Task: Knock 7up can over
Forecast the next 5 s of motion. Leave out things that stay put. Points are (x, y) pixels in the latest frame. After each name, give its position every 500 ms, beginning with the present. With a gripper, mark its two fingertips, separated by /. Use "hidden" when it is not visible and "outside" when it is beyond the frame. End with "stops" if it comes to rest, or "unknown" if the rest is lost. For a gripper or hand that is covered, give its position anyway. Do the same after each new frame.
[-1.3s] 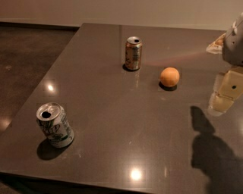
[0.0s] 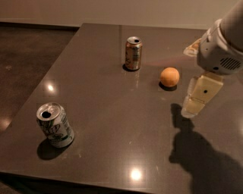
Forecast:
white and green 7up can: (55, 125) (55, 125) (55, 125) (55, 125) (55, 125) (55, 125) (55, 125) (56, 123) (64, 117) (81, 105) (107, 92)
robot gripper: (186, 115)/(185, 53) (159, 124)/(158, 62) (131, 132)/(131, 70) (100, 140)/(101, 75) (71, 147)/(74, 79) (58, 149)/(61, 83) (52, 147)/(54, 90) (54, 138)/(57, 106) (62, 128)/(66, 105) (80, 115)/(83, 92) (106, 102)/(109, 81)

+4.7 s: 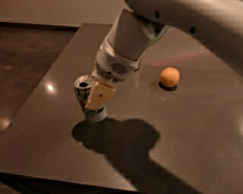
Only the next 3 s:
white and green 7up can: (90, 99) (116, 89) (133, 88) (143, 91) (149, 96) (145, 101) (142, 108)
robot gripper: (89, 109)/(92, 86) (115, 99)/(117, 78) (133, 98)/(134, 77) (145, 101)/(144, 81) (150, 106)/(148, 87) (147, 112)/(145, 92) (142, 120)/(140, 99)

